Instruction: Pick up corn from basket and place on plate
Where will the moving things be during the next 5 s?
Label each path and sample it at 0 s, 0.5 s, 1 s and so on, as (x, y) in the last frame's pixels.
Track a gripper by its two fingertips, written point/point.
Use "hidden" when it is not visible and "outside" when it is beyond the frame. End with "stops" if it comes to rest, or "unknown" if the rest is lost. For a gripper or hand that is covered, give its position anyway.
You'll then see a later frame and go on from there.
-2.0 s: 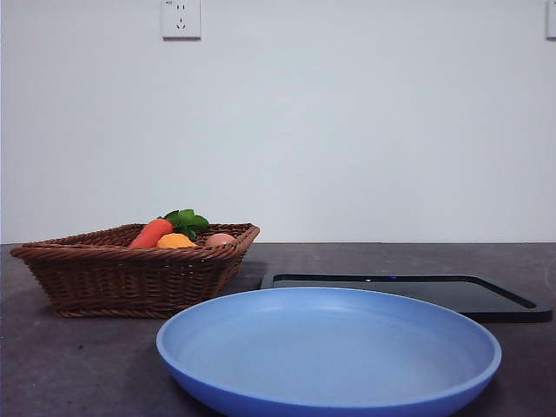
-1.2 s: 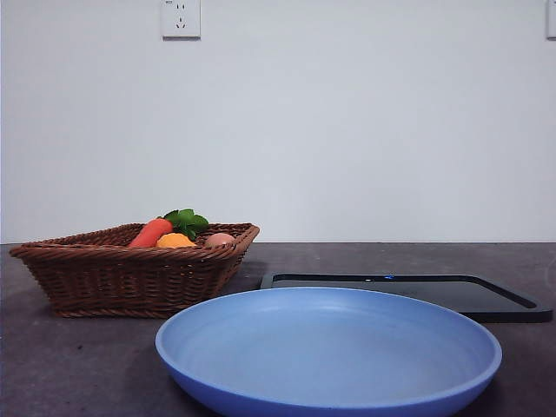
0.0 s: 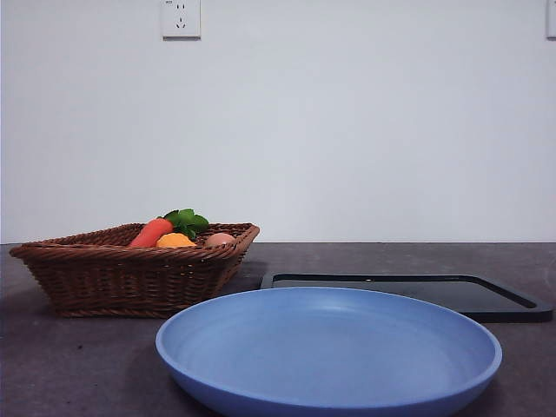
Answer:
blue plate: (328, 354) (328, 354) (328, 354) (328, 354) (336, 296) (402, 167) (427, 125) (430, 123) (399, 161) (338, 205) (337, 207)
orange-yellow corn cob: (176, 251) (176, 251) (176, 251) (176, 251) (176, 251) (176, 251) (176, 251) (175, 251) (190, 131) (279, 142) (306, 182)
left gripper: outside outside outside outside (0, 109)/(43, 72) (105, 189)/(161, 162) (142, 248)/(203, 239) (152, 262)/(198, 257) (167, 145)/(215, 135) (251, 157)/(310, 143) (271, 194)/(339, 182)
right gripper: outside (531, 135)/(554, 163) (436, 265)/(482, 293) (430, 329)/(440, 335) (431, 262)/(440, 265) (498, 141)/(506, 146) (522, 101)/(530, 107) (524, 97)/(533, 103) (488, 140)/(497, 144) (427, 202)/(435, 205) (427, 202)/(435, 205)

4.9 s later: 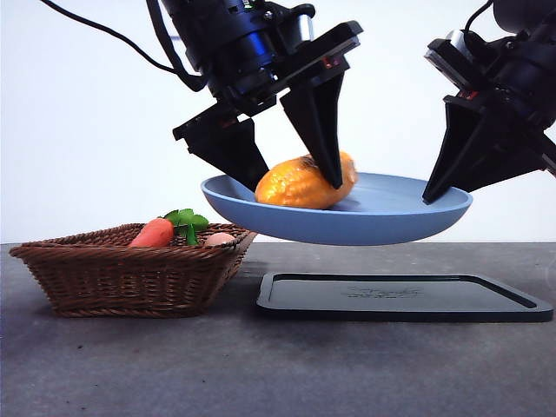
blue plate: (337, 207) (337, 206) (338, 205) (366, 223) (381, 272) (382, 281) stops
orange-yellow corn cob: (306, 182) (306, 181) (309, 180) (340, 204) (357, 254) (359, 263) stops
left gripper: (271, 196)/(338, 188) (270, 184)/(344, 159) (275, 118)/(350, 77) (271, 44)/(338, 10) (269, 33)/(334, 0) (268, 34)/(332, 0) (264, 36)/(330, 0) (279, 23)/(340, 0) outside outside outside
right gripper: (427, 202)/(435, 205) (427, 202)/(436, 206) (428, 202)/(437, 206) (445, 220)/(452, 224) (455, 272)/(461, 275) (459, 245)/(484, 259) (474, 119)/(505, 143) (497, 40)/(511, 51) (468, 29)/(476, 34) (446, 19)/(454, 26) (442, 18)/(450, 24)

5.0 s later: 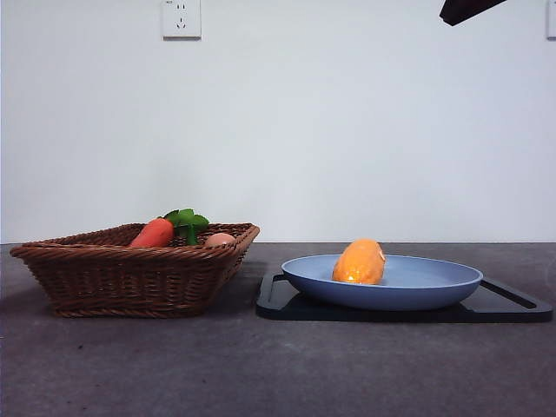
right gripper: (442, 18)/(450, 24) (432, 11)/(439, 18) (423, 4)/(431, 12) (422, 3)/(430, 11) (421, 3)/(429, 11) (421, 3)/(429, 11) (421, 3)/(429, 11) outside (539, 1)/(545, 6) outside outside

